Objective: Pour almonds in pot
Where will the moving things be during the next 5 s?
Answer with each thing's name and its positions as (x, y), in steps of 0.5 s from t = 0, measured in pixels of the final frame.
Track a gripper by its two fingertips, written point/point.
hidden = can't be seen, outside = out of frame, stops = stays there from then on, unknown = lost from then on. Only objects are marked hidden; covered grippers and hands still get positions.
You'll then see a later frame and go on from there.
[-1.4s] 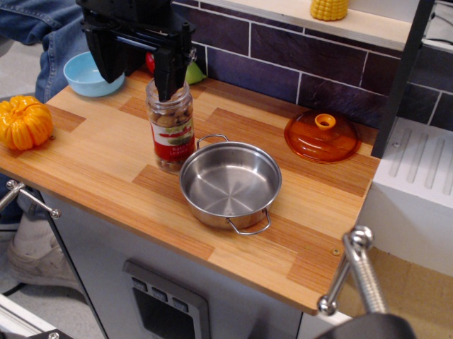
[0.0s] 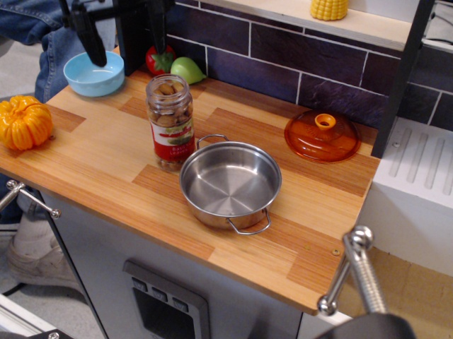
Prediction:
clear jar with red label: (171, 124) (171, 126) (171, 127) (171, 128) (180, 136) (186, 133) (217, 100) (245, 99) (252, 110) hidden (265, 121)
steel pot: (230, 184) (230, 184) (230, 184) (230, 184) (240, 191) (251, 196) stops
almonds: (171, 127) (171, 128) (171, 129) (171, 130) (180, 138) (186, 135) (217, 102) (247, 106) (252, 132) (251, 179) (255, 206)
black robot gripper: (101, 65)/(161, 52) (112, 85)/(170, 70) (124, 105)/(180, 88) (136, 125)/(189, 107) (151, 147)/(205, 130) (159, 143)/(211, 129) (188, 117)/(245, 102) (214, 117)/(274, 106) (222, 121)/(280, 116) (227, 127)/(282, 126) (234, 132)/(289, 132)

